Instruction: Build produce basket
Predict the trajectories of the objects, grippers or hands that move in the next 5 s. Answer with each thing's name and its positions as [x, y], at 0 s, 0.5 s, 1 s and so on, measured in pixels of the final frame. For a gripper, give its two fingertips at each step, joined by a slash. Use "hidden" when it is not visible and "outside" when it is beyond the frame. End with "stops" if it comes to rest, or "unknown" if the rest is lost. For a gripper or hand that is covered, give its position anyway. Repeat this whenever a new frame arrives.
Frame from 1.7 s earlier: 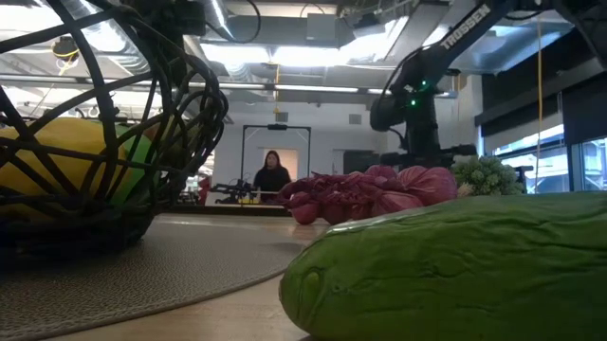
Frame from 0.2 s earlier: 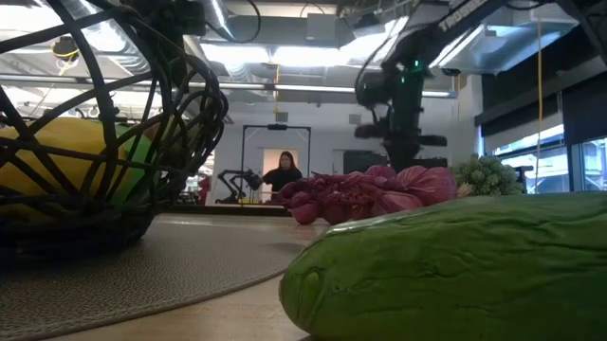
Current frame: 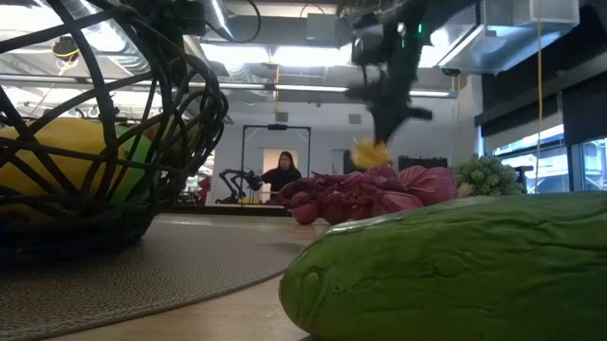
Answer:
small yellow vegetable: [369, 154] [286, 48] hidden hidden hidden hidden hidden hidden hidden hidden hidden
robot's left gripper: [192, 92]/[191, 85] [190, 84]/[189, 76] [171, 36]/[167, 25] outside outside outside outside outside outside outside outside
robot's right gripper: [377, 146]/[377, 146] [302, 36]/[302, 37] outside outside outside outside outside outside outside outside outside

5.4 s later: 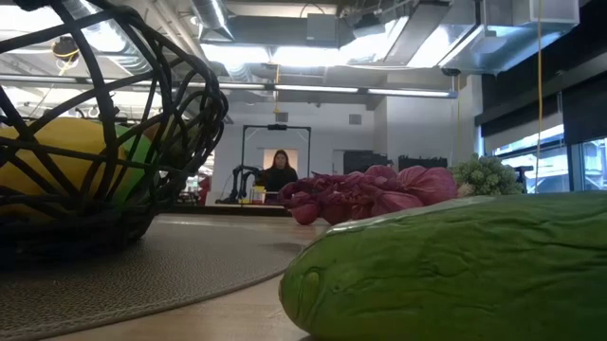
robot's left gripper: outside outside outside outside outside [112, 1]/outside [140, 85]/[151, 80] [146, 106]/[155, 103] [148, 124]/[155, 122] [152, 134]/[154, 131] [148, 133]/[147, 129]
robot's right gripper: outside outside outside outside outside outside outside [361, 16]/[363, 27] [348, 54]/[354, 62] [342, 90]/[347, 96] [308, 80]/[306, 87]

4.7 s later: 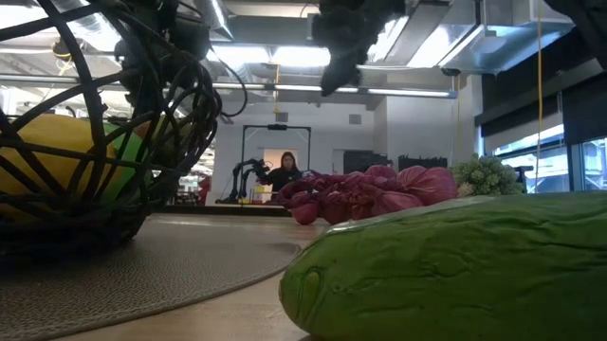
robot's left gripper: [151, 132]/[150, 128] [148, 133]/[147, 129] [148, 133]/[146, 129] [152, 133]/[151, 126] [147, 173]/[144, 166] [137, 198]/[137, 200] [135, 217]/[136, 219] [132, 217]/[131, 220] [139, 211]/[138, 212] [170, 143]/[170, 141] [163, 45]/[164, 35]
robot's right gripper: [322, 88]/[324, 94] [305, 79]/[303, 86] [305, 79]/[303, 85] [305, 79]/[303, 85] [305, 79]/[303, 85] [305, 79]/[303, 85] [305, 79]/[303, 85] [305, 79]/[303, 85] [305, 79]/[303, 85] [305, 79]/[303, 85] [309, 50]/[303, 60]

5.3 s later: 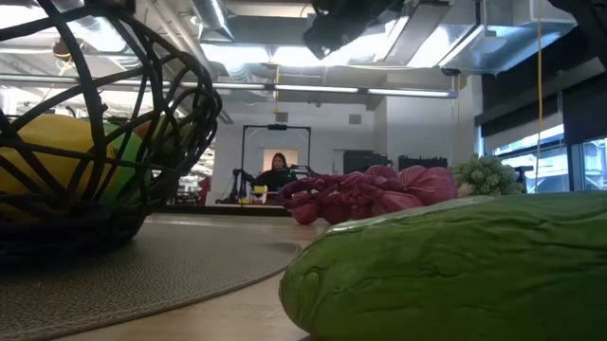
red chili pepper: hidden [78, 36] [97, 90] [108, 98] [119, 106] [117, 104] [112, 99] [109, 96] [109, 96] [109, 98] [109, 102]
robot's left gripper: outside [140, 35]/[142, 27] [131, 94]/[133, 90] [141, 116]/[143, 112] [137, 125]/[141, 120] [131, 127]/[136, 120] [135, 103]/[137, 94] [136, 103]/[135, 95] [137, 103]/[137, 94] [132, 109]/[135, 101] [138, 106]/[138, 94]
robot's right gripper: [321, 31]/[312, 41] [328, 8]/[316, 18] stops

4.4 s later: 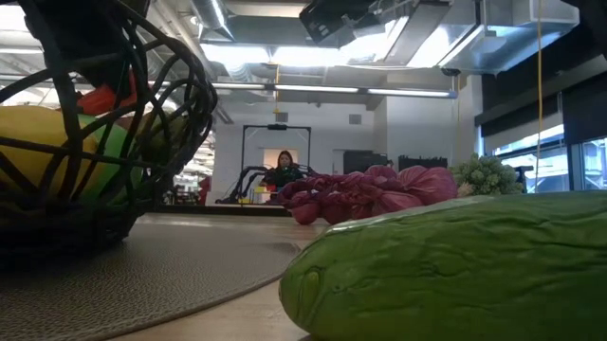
robot's left gripper: [135, 106]/[137, 97] [135, 110]/[135, 100] [143, 88]/[141, 75] [160, 63]/[158, 48] [186, 72]/[188, 59] [207, 67]/[207, 51] [231, 55]/[228, 37] [280, 44]/[273, 28] [294, 56]/[288, 42] [295, 47]/[286, 30] [295, 49]/[286, 33]
robot's right gripper: [324, 6]/[312, 17] [324, 6]/[312, 17] [323, 6]/[312, 16] [322, 6]/[311, 16] outside/[304, 6] outside outside outside outside outside outside

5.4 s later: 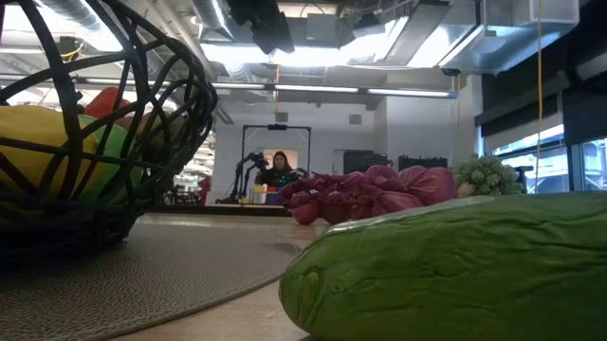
red grape bunch with leaves: hidden hidden hidden hidden [586, 175] [547, 109] [428, 46] [344, 17] [285, 12] [263, 10] [249, 8]
robot's left gripper: [295, 51]/[287, 35] [295, 51]/[287, 35] [295, 51]/[287, 35] [295, 51]/[287, 35] [289, 50]/[281, 33] [262, 42]/[253, 23] [245, 19]/outside [219, 2]/outside outside outside outside
robot's right gripper: outside outside outside outside outside [523, 66]/[523, 66] [402, 7]/[402, 7] outside outside outside outside

